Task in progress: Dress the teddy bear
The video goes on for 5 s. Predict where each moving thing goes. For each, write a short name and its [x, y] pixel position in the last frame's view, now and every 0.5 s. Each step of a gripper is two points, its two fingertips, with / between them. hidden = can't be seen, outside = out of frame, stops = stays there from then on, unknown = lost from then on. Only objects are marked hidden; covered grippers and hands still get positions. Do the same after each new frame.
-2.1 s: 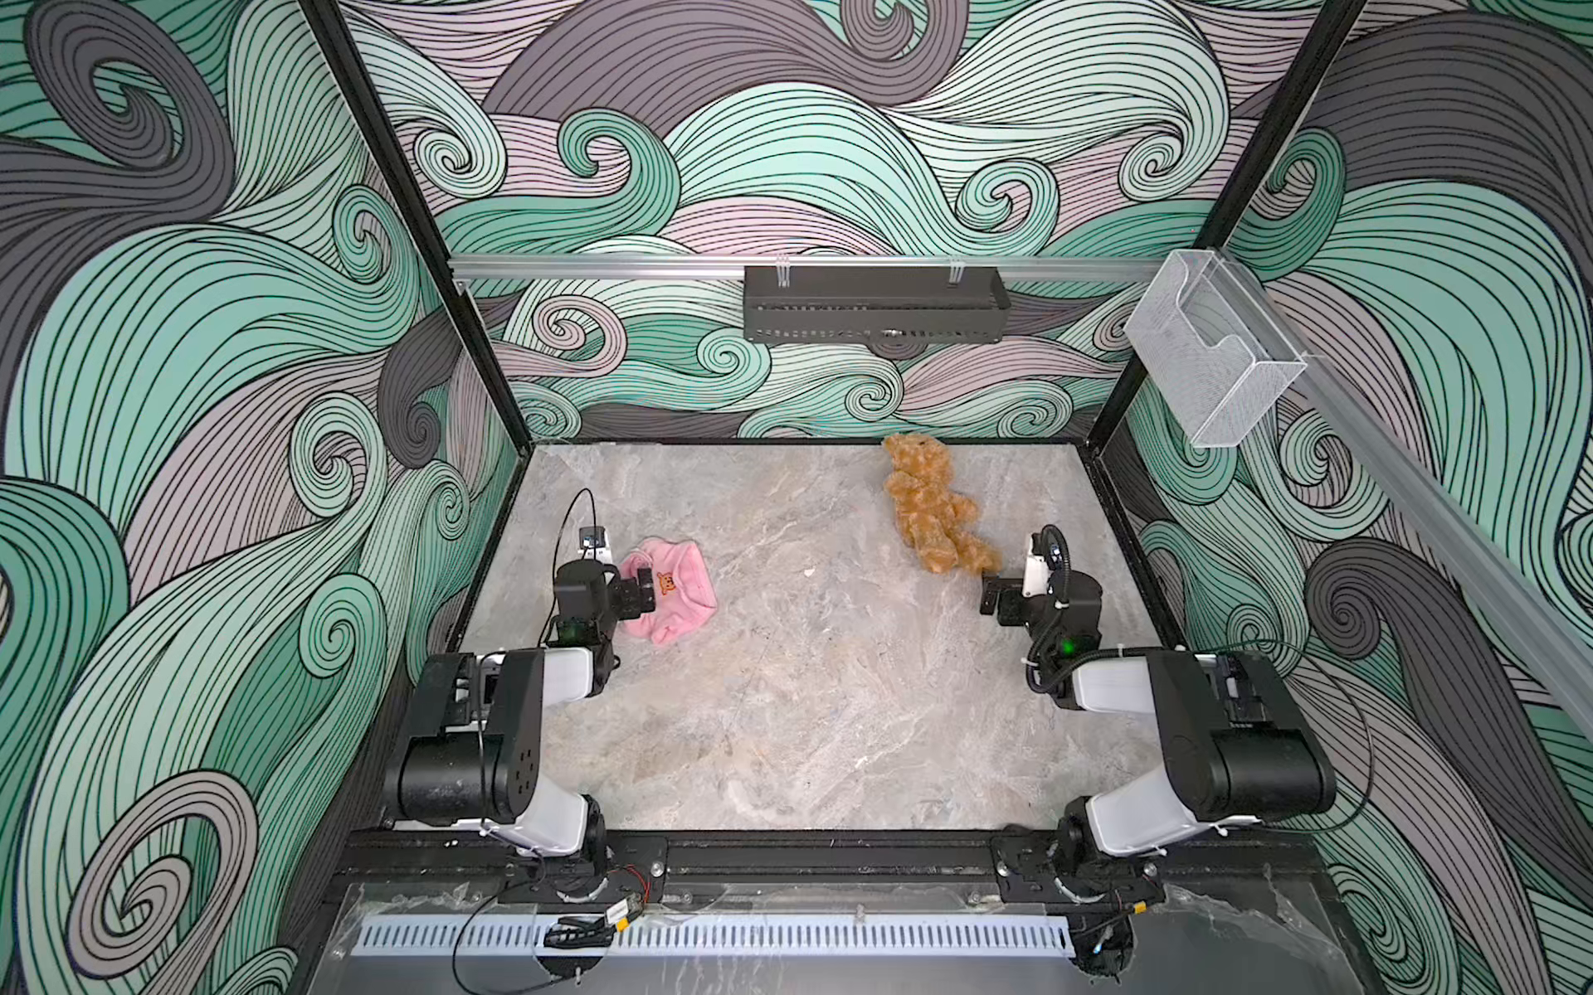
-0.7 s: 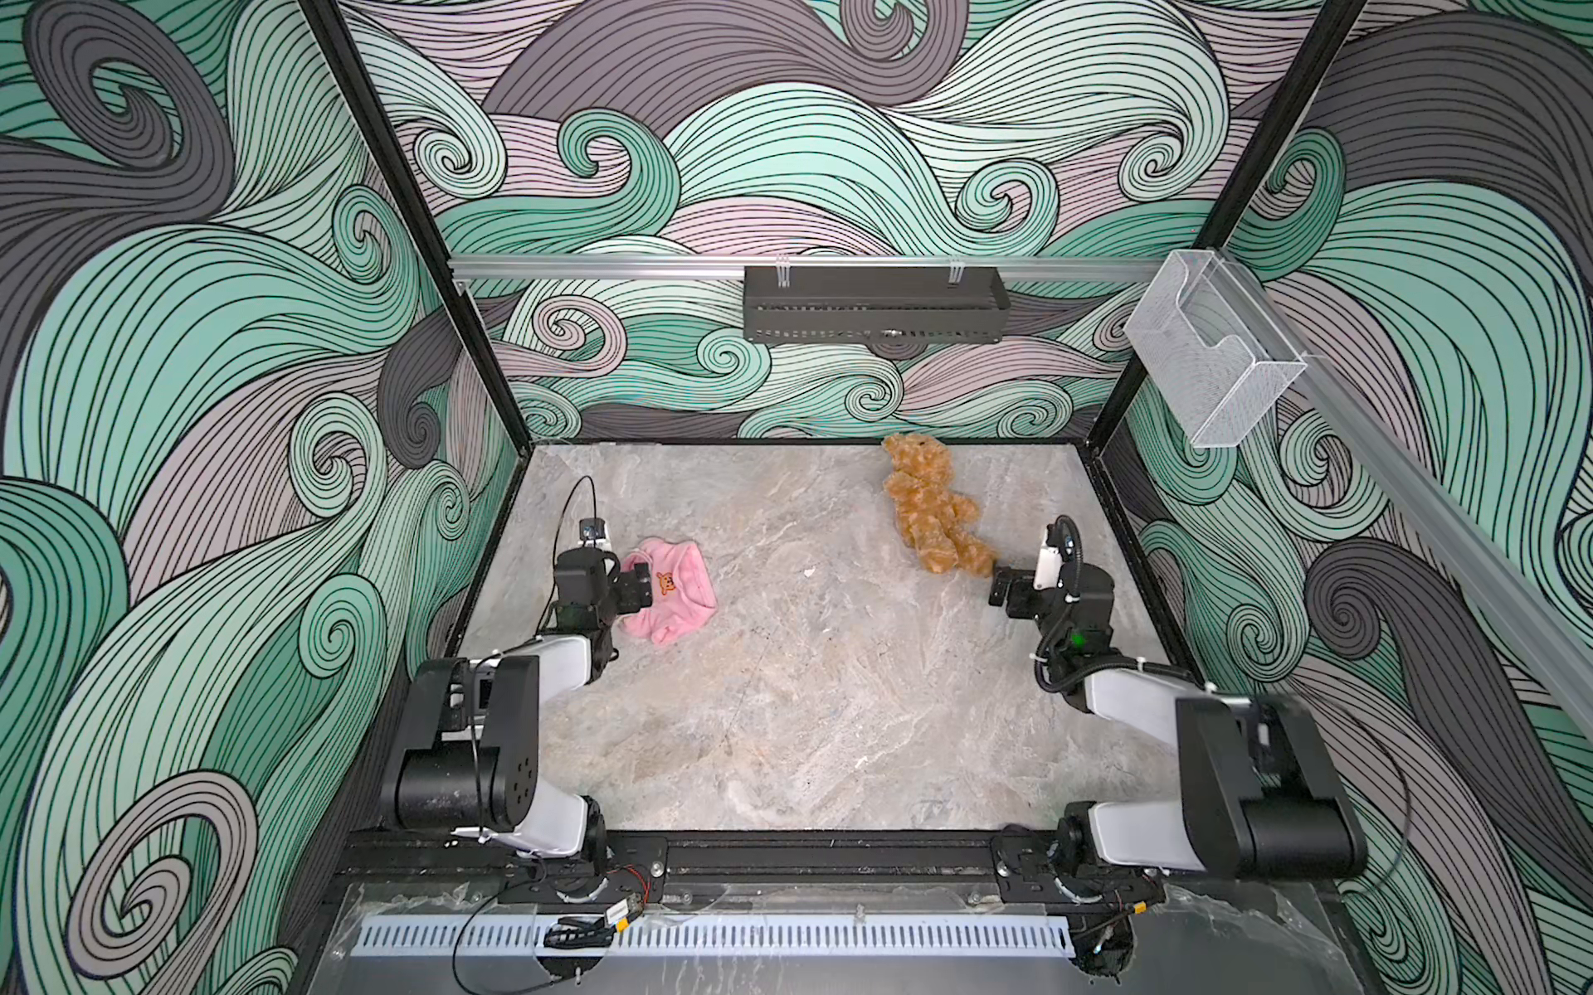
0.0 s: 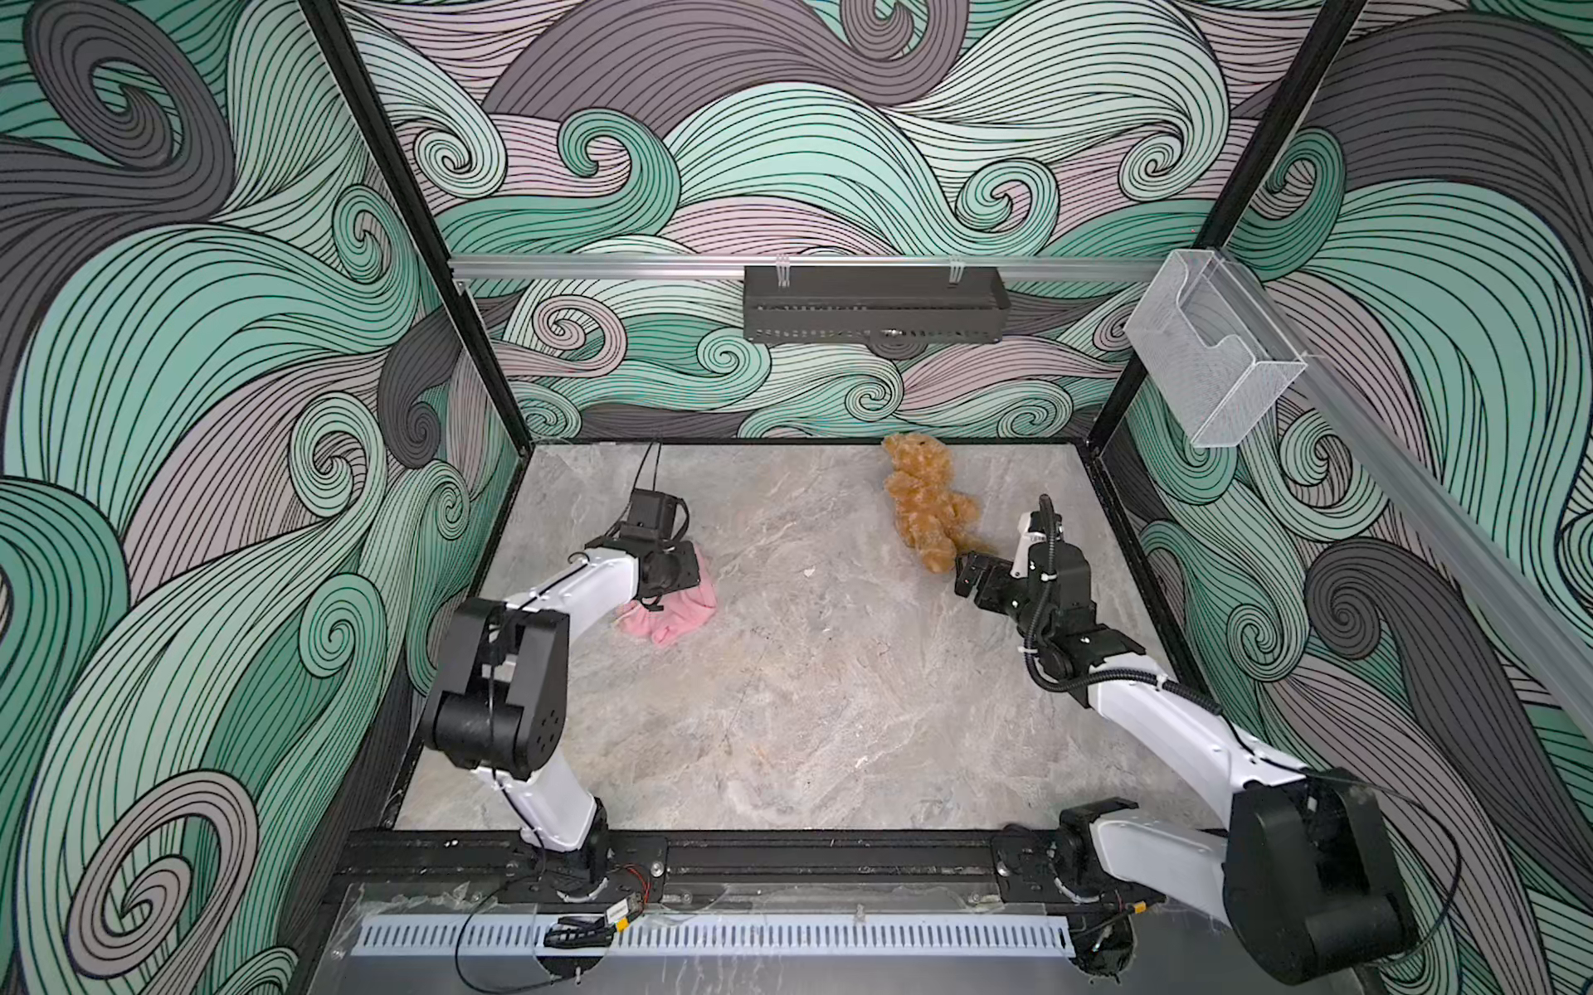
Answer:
pink teddy hoodie: [667, 592] [667, 597] [754, 595] [778, 597] [777, 602] [777, 602] [775, 598] [768, 592] [763, 592] stops
brown teddy bear: [931, 507] [931, 507] [931, 507] [931, 507] [931, 507] [931, 507] [931, 507] [928, 524] [917, 595] [912, 619] [916, 629]
robot's left gripper: [665, 577]/[690, 570] [680, 585]/[687, 584] [789, 592]/[790, 592] [790, 593]/[791, 593] [773, 601]/[786, 604] [780, 601]/[788, 603] [775, 590]/[777, 590] [774, 583]/[776, 583] [763, 586]/[764, 586] stops
robot's right gripper: [960, 556]/[1014, 571] [953, 560]/[1004, 579] [873, 592]/[917, 595] [811, 599]/[834, 598] [806, 591]/[808, 591] [804, 588]/[806, 589] [851, 545]/[892, 544] [890, 496]/[933, 498] [880, 607]/[926, 595] [881, 554]/[931, 554] [866, 565]/[904, 568]

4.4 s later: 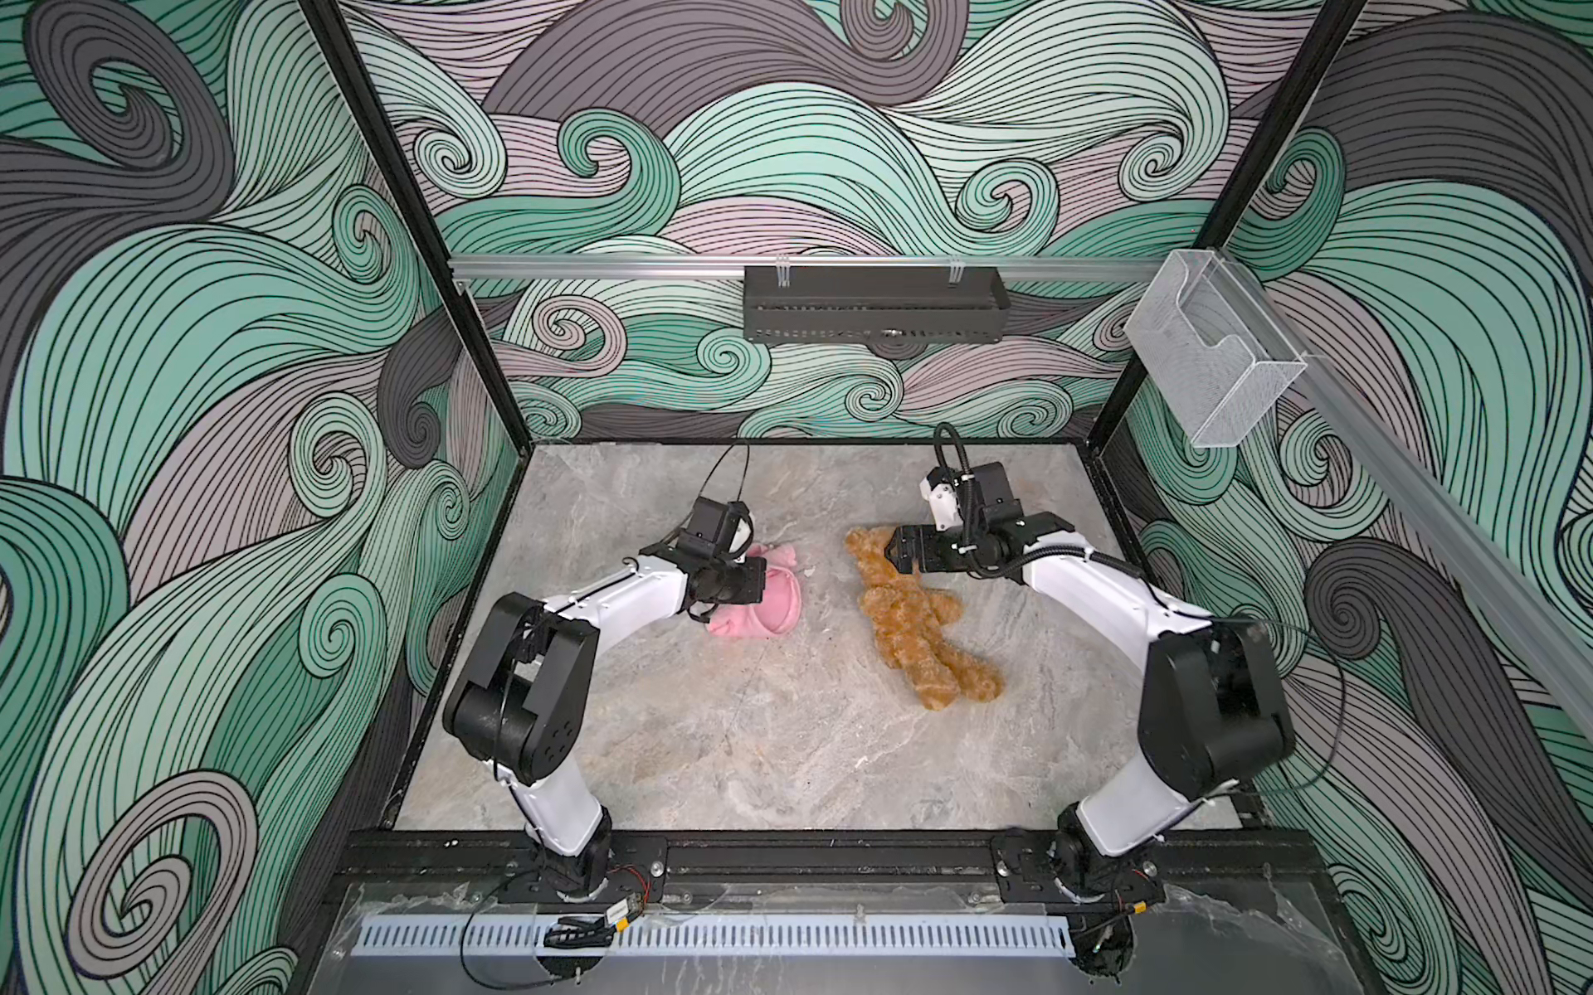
pink teddy hoodie: [757, 592] [756, 590] [754, 587] [762, 588] [768, 591] [766, 594] [763, 597] [758, 595] [777, 583] [789, 570] [778, 585]
brown teddy bear: [911, 617] [916, 627] [920, 637] [894, 665] [866, 666] [862, 647] stops
robot's left gripper: [758, 585]/[760, 585] [759, 585]/[760, 585] [754, 580]/[756, 580] [762, 578]/[763, 578] [769, 585]/[771, 586] [768, 590]/[769, 591] [777, 588]/[778, 589] [786, 585]/[789, 587] [819, 588]/[823, 589] [815, 600]/[831, 604] [797, 567]/[828, 579]
robot's right gripper: [887, 553]/[937, 552] [865, 561]/[908, 565] [875, 573]/[892, 574] [835, 636]/[842, 630] [799, 627]/[803, 623] [811, 607]/[815, 603] [813, 609]/[818, 604] [808, 610]/[814, 607] [802, 612]/[807, 609] [805, 597]/[810, 594] [810, 600]/[814, 595]

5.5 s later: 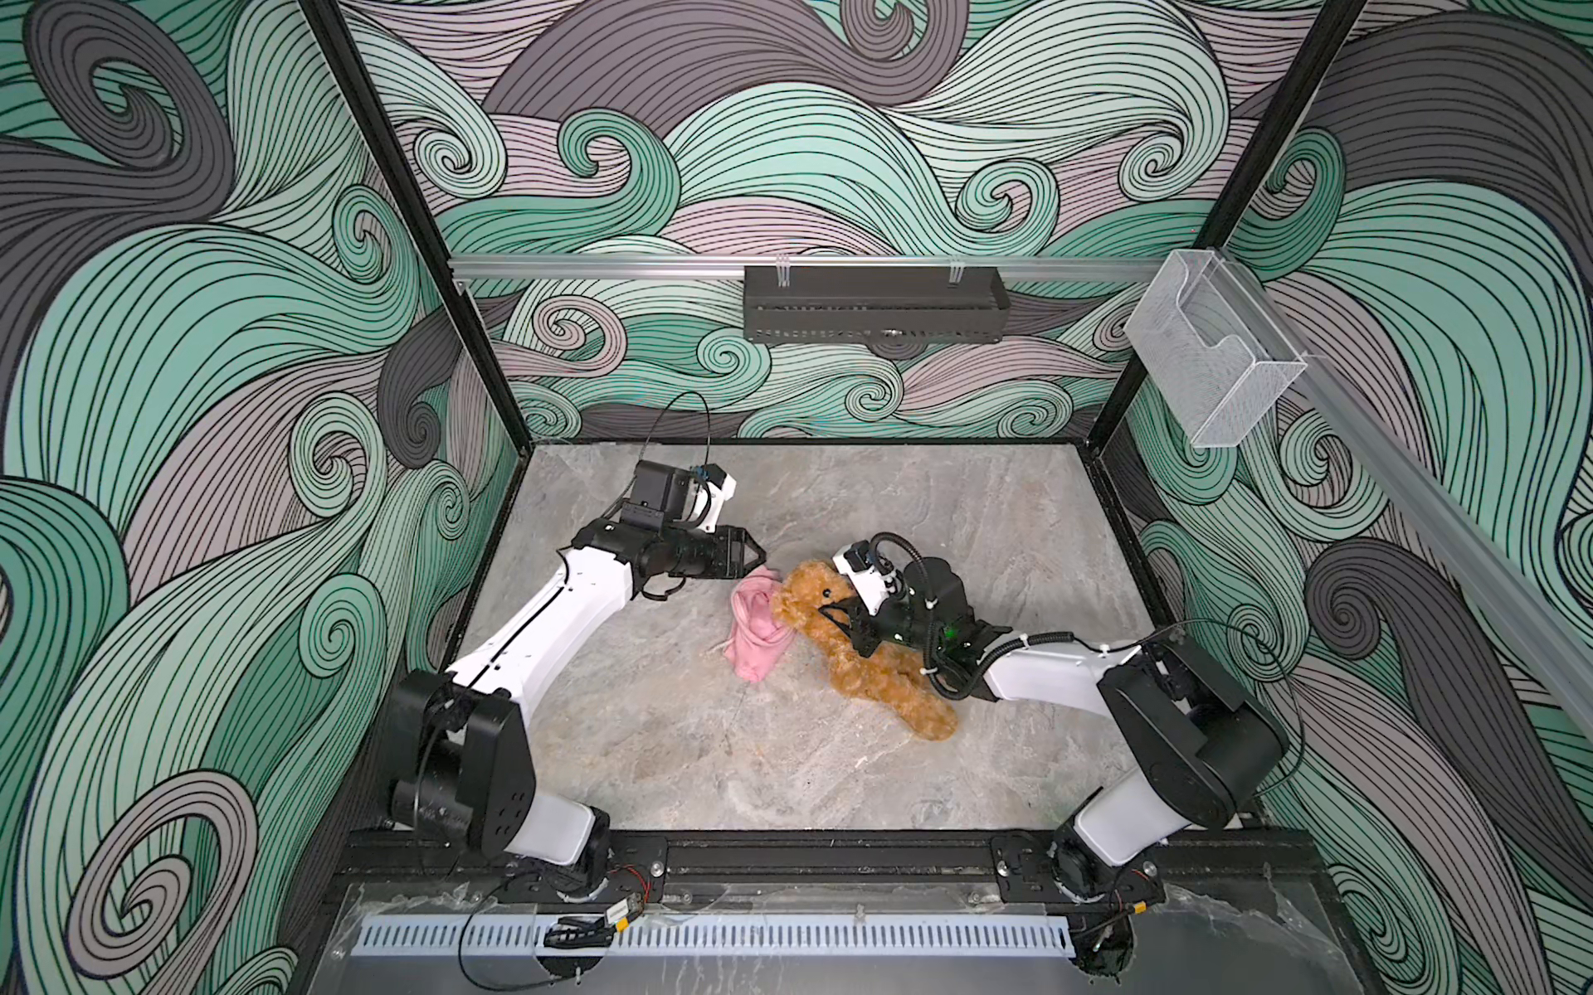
pink teddy hoodie: [757, 622] [762, 624] [762, 624] [772, 597] [773, 597] [764, 604] [769, 605] [762, 614] [762, 604] [777, 602] [779, 595]
brown teddy bear: [864, 649] [884, 667] [891, 672] [883, 667] [880, 677] [864, 653] [866, 642] [861, 650] stops
robot's left gripper: [742, 557]/[767, 556] [737, 611]/[766, 609] [744, 609]/[756, 607] [769, 574]/[770, 575] [774, 584]/[775, 585] [776, 597]/[777, 598] [778, 598]/[779, 599] [792, 607]/[794, 608] [815, 585]/[820, 586] [834, 591]/[843, 591] [822, 579]/[843, 581]
robot's right gripper: [819, 605]/[823, 600] [837, 619]/[843, 615] [840, 626]/[844, 622] [822, 635]/[825, 628] [817, 655]/[819, 648] [808, 625]/[810, 621] [818, 600]/[821, 597] [805, 605]/[810, 603] stops

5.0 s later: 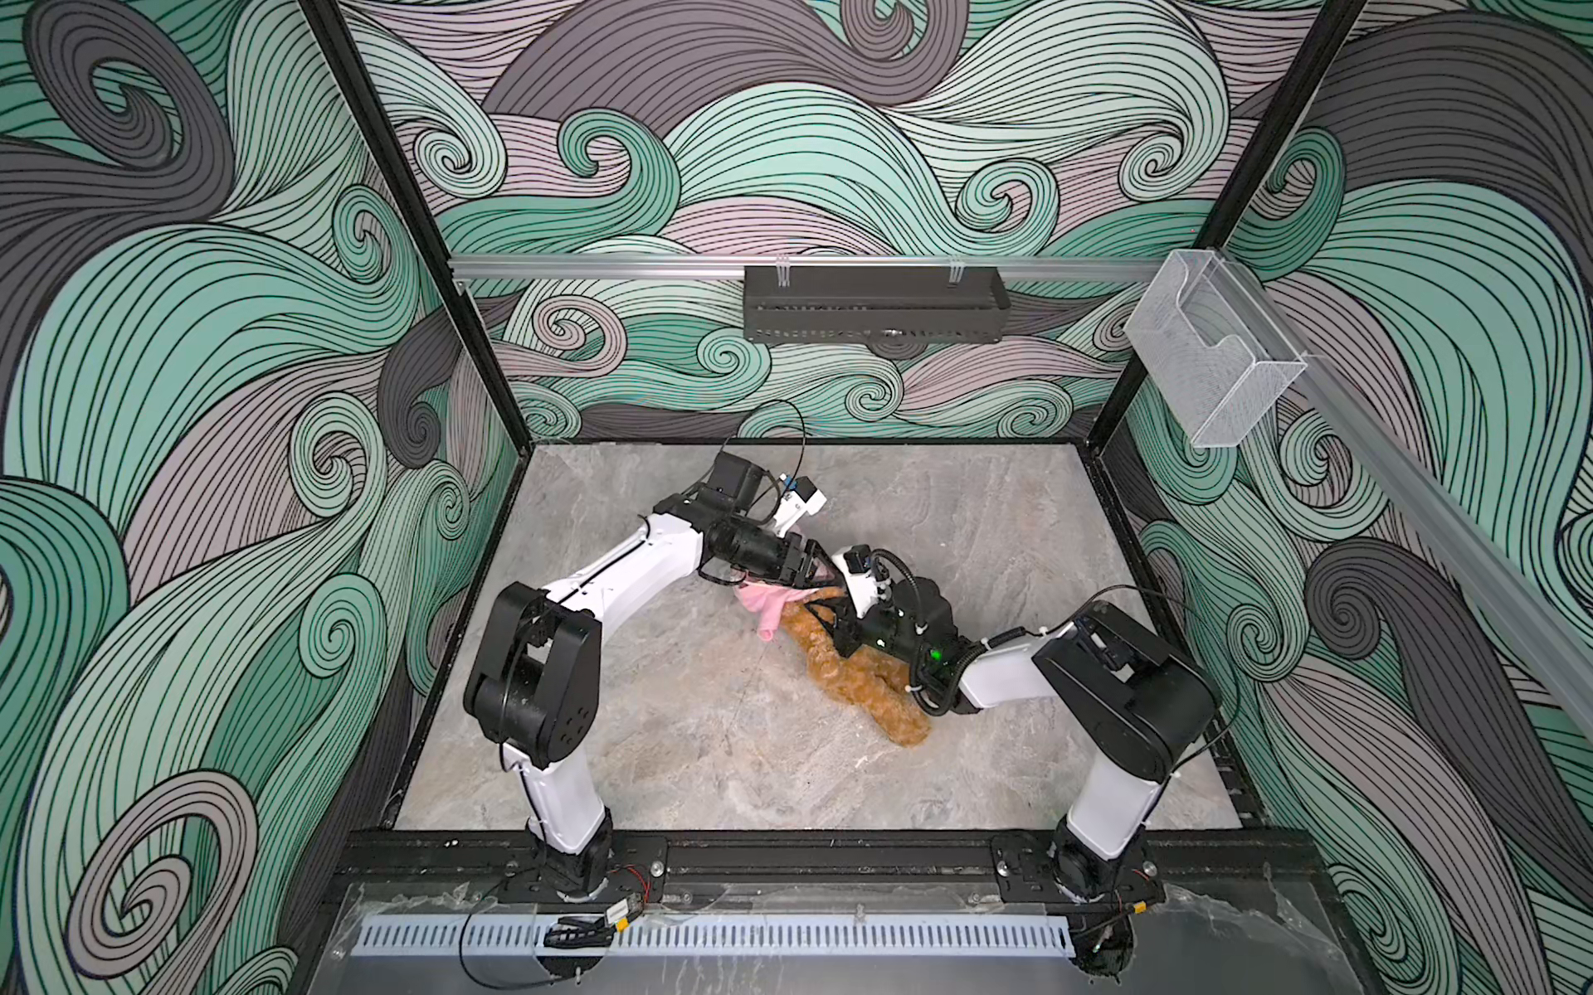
pink teddy hoodie: [779, 595] [779, 592] [785, 585] [788, 587] [793, 587] [800, 589] [803, 580] [800, 579] [801, 584] [815, 587] [818, 585]
brown teddy bear: [856, 659] [860, 661] [867, 662] [871, 662] [873, 654] [880, 656] [877, 641] stops
robot's left gripper: [822, 579]/[843, 581] [800, 556]/[830, 563] [754, 552]/[768, 553] [785, 576]/[799, 575] [796, 582]/[811, 579] [812, 594]/[821, 592] [814, 576]/[815, 576] [806, 576]/[808, 576] stops
robot's right gripper: [804, 601]/[809, 597] [804, 605]/[809, 600] [817, 604]/[821, 599] [817, 607]/[821, 602] [817, 606]/[820, 600] [819, 609]/[823, 603] [821, 600]/[842, 578] [860, 593]/[888, 577] [830, 566]/[839, 567] [869, 574]/[869, 574] [863, 589]/[864, 589]

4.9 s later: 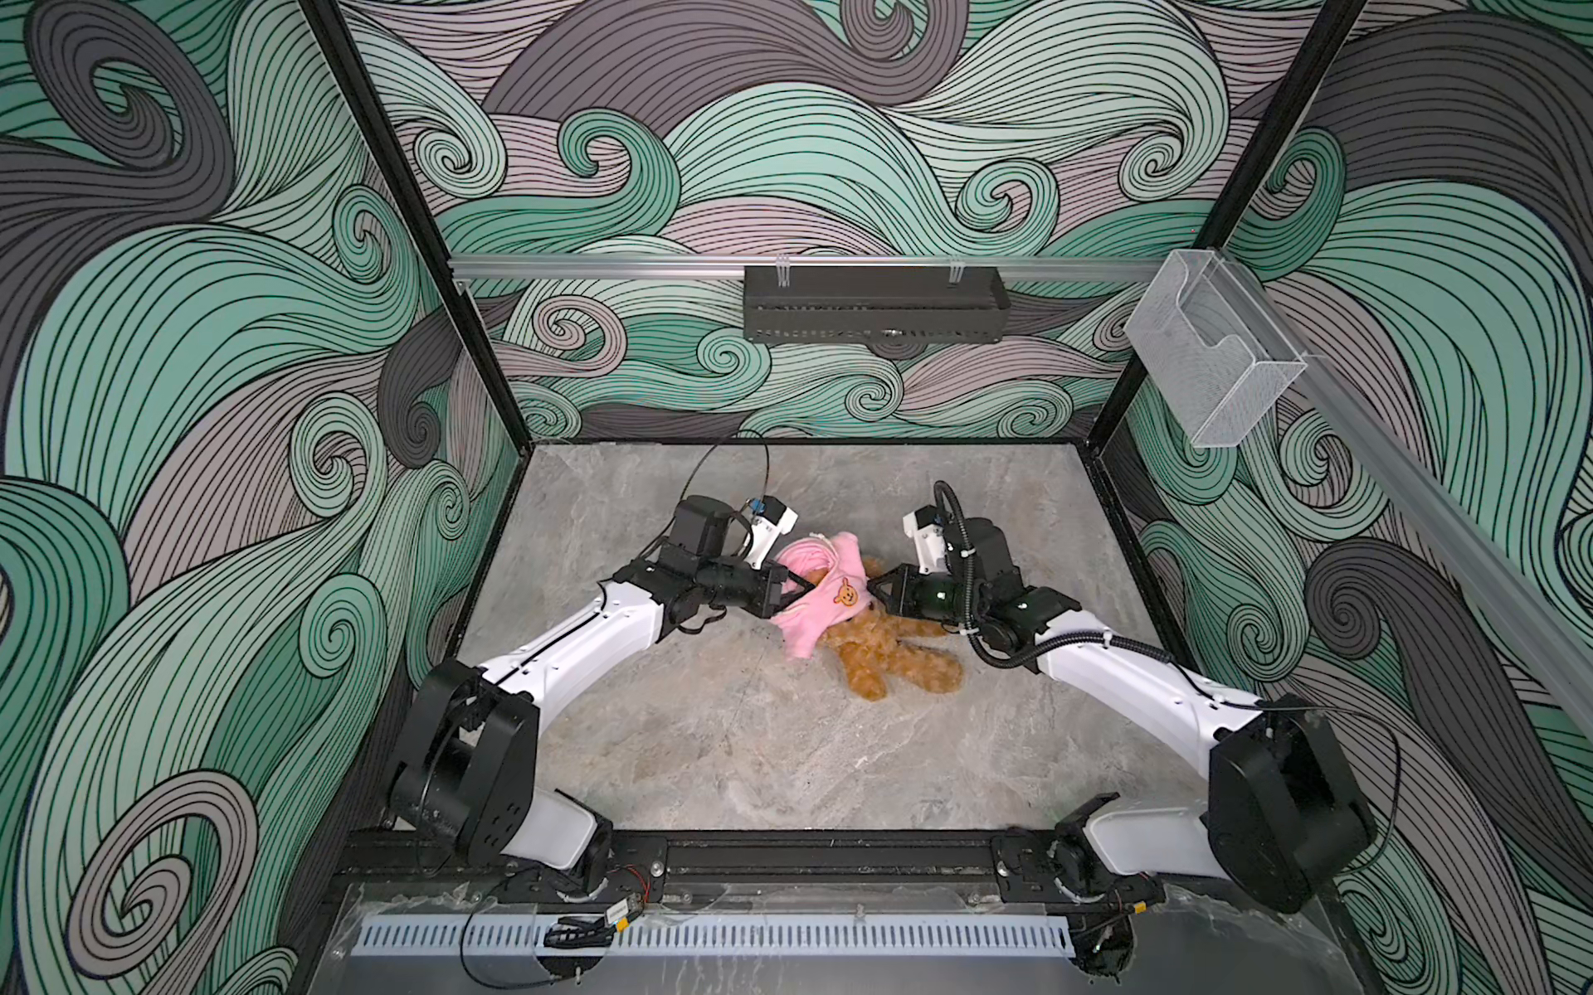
robot's right gripper: [871, 585]/[871, 585] [862, 588]/[878, 586] [826, 625]/[839, 624] [820, 614]/[828, 614] [816, 608]/[824, 608] [809, 608]/[816, 609] [812, 609]/[813, 609] [840, 638]/[840, 638] [878, 637]/[878, 637] [871, 630]/[884, 630] [877, 560]/[894, 563]

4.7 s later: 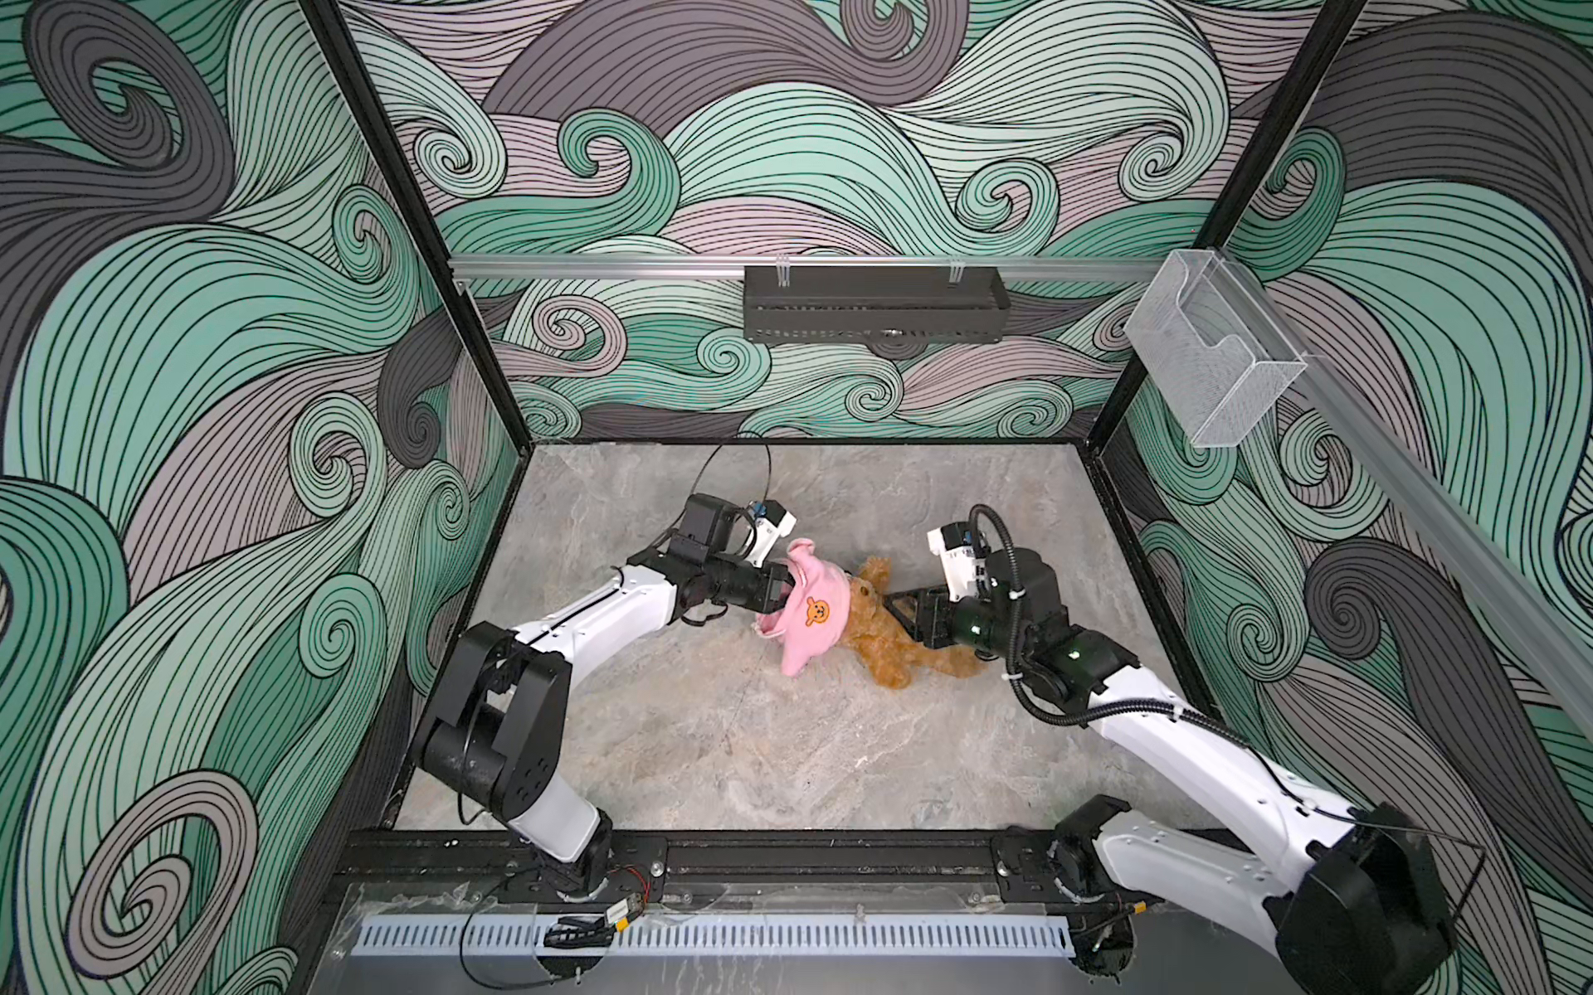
robot's right gripper: [883, 602]/[902, 600] [853, 563]/[865, 568] [837, 565]/[851, 569] [831, 560]/[837, 561] [841, 558]/[842, 558] [865, 557]/[866, 557] [874, 573]/[876, 573] [860, 600]/[872, 597] [845, 663]/[847, 661] [833, 643]/[837, 640] [828, 631]/[837, 625]

